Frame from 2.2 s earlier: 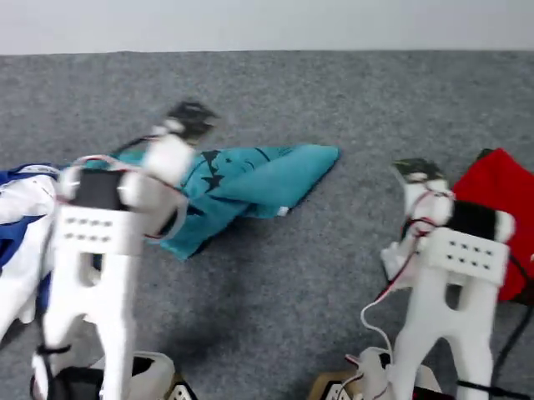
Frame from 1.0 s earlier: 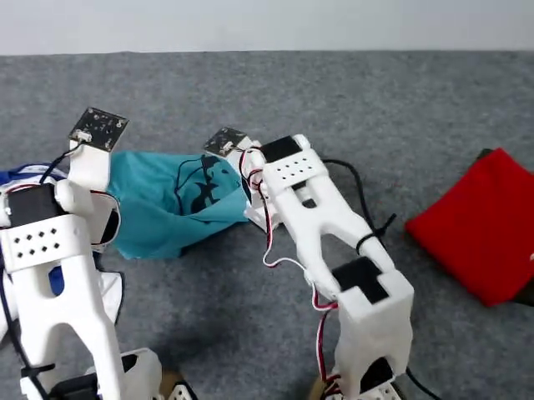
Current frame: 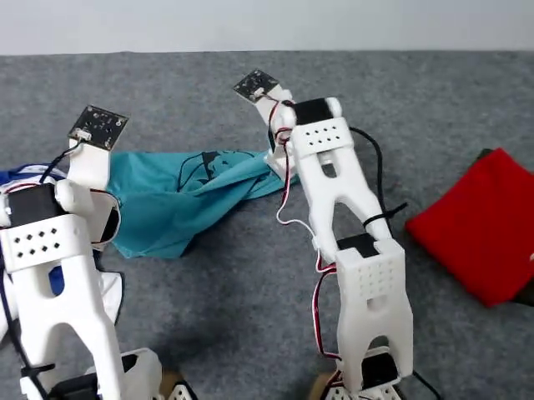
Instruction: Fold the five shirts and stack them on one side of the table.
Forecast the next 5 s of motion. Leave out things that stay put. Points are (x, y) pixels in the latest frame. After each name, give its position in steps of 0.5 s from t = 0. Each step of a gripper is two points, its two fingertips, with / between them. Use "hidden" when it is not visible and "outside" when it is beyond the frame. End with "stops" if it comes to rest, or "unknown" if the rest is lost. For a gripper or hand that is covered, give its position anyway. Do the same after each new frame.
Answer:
teal T-shirt: (197, 191) (199, 192) (202, 193) (202, 193) (204, 193) (209, 167) (229, 176) (252, 192) (275, 208) (279, 213) (279, 215)
left gripper: (111, 221)/(92, 225) (111, 221)/(92, 225) (111, 221)/(92, 225) (111, 221)/(92, 225) (111, 222)/(93, 225) (88, 148)/(78, 149) (105, 154)/(88, 158) (133, 179)/(105, 188) (161, 205)/(122, 219) (176, 224)/(140, 233) (189, 242)/(159, 242)
right gripper: (285, 163)/(291, 161) (281, 174)/(294, 169) (277, 185)/(296, 177) (269, 185)/(277, 182) (285, 158)/(290, 156) (319, 99)/(326, 97) (340, 103)/(346, 101) (357, 123)/(363, 120) (374, 142)/(380, 139) (374, 150)/(381, 148) (371, 155)/(378, 153)

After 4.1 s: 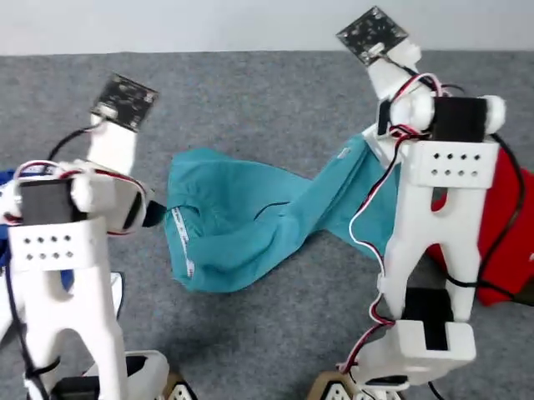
teal T-shirt: (279, 212) (279, 214) (279, 216) (279, 217) (276, 212) (261, 181) (242, 151) (200, 225) (236, 241) (252, 236) (258, 221)
left gripper: (166, 210)/(125, 225) (179, 228)/(144, 234) (192, 246)/(163, 244) (204, 263)/(182, 253) (191, 240)/(184, 238) (143, 151)/(135, 149) (81, 47)/(70, 44) (3, 138)/(0, 133) (77, 129)/(65, 127) (155, 115)/(147, 113) (166, 99)/(158, 98)
right gripper: (377, 146)/(384, 143) (374, 151)/(380, 149) (370, 156)/(377, 154) (367, 162)/(374, 159) (370, 159)/(376, 157) (387, 148)/(394, 145) (430, 148)/(439, 142) (494, 177)/(505, 172) (450, 191)/(459, 187) (394, 182)/(401, 179) (388, 152)/(396, 150)

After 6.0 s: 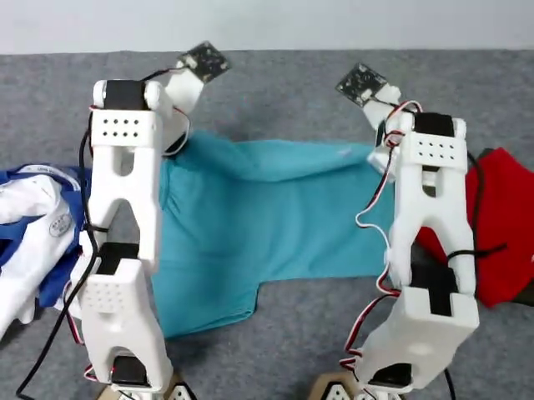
teal T-shirt: (257, 223) (260, 234) (261, 241) (262, 245) (262, 245) (264, 237) stops
left gripper: (169, 158)/(162, 156) (169, 223)/(162, 219) (159, 284)/(147, 278) (161, 281)/(131, 269) (165, 219)/(140, 217) (166, 220)/(144, 217) stops
right gripper: (382, 163)/(389, 162) (383, 206)/(391, 205) (390, 228)/(403, 231) (400, 224)/(425, 227) (362, 200)/(380, 198) (357, 179)/(372, 177) (358, 173)/(374, 171) (360, 174)/(380, 172) (367, 175)/(385, 174) (374, 179)/(387, 179) (374, 180)/(387, 179)

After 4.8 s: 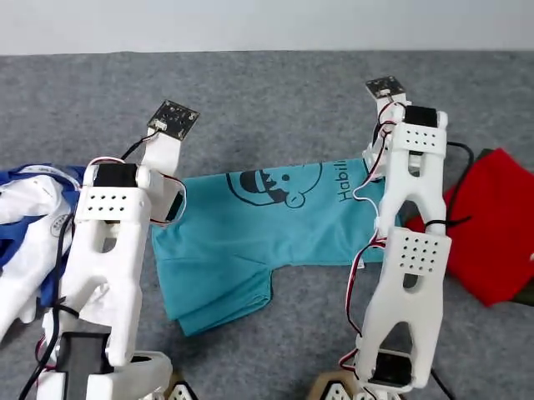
left gripper: (167, 220)/(145, 217) (167, 221)/(145, 217) (167, 221)/(145, 217) (167, 221)/(145, 217) (167, 221)/(145, 217) (175, 223)/(154, 218) (200, 247)/(180, 239) (108, 220)/(85, 223) (30, 234)/(13, 247) (17, 240)/(2, 254) (17, 240)/(2, 254)
right gripper: (374, 180)/(385, 179) (375, 179)/(390, 178) (375, 182)/(383, 182) (383, 156)/(390, 155) (380, 168)/(387, 167) (380, 170)/(397, 169) (397, 164)/(414, 165) (347, 194)/(364, 191) (264, 254)/(277, 246) (227, 273)/(237, 264) (220, 275)/(230, 267)

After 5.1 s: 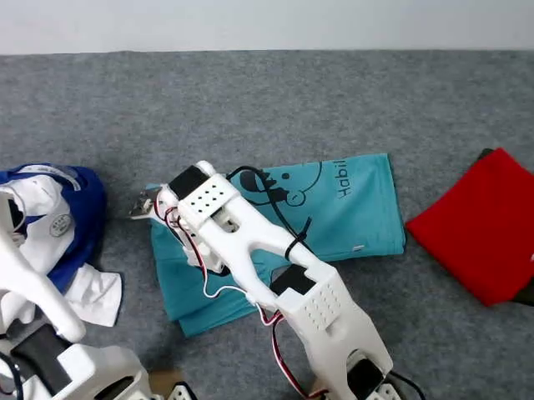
right gripper: (219, 275)/(229, 267) (229, 276)/(234, 271) (247, 240)/(253, 236) (263, 236)/(270, 232) (239, 239)/(250, 231) (215, 241)/(229, 230) (195, 247)/(211, 233) (190, 264)/(204, 252) (196, 270)/(203, 264) (201, 248)/(208, 243) (206, 226)/(212, 222)

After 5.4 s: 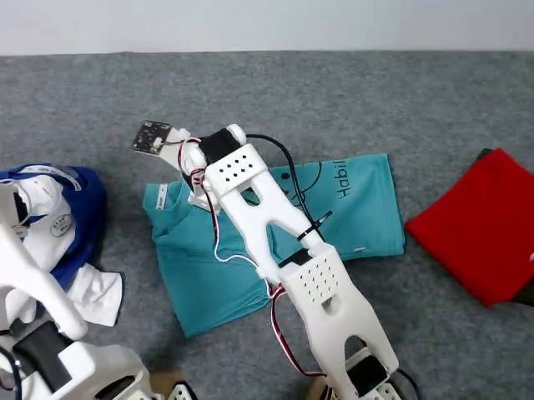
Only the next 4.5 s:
teal T-shirt: (266, 231) (266, 231) (266, 231) (266, 231) (266, 231) (266, 231) (266, 232) (266, 234) (271, 221) (273, 219)
right gripper: (210, 209)/(216, 205) (218, 217)/(226, 211) (228, 233)/(242, 223) (244, 258)/(258, 247) (231, 280)/(245, 268) (217, 323)/(231, 308) (209, 328)/(220, 316) (210, 303)/(216, 298) (209, 247)/(215, 242) (227, 223)/(234, 219)

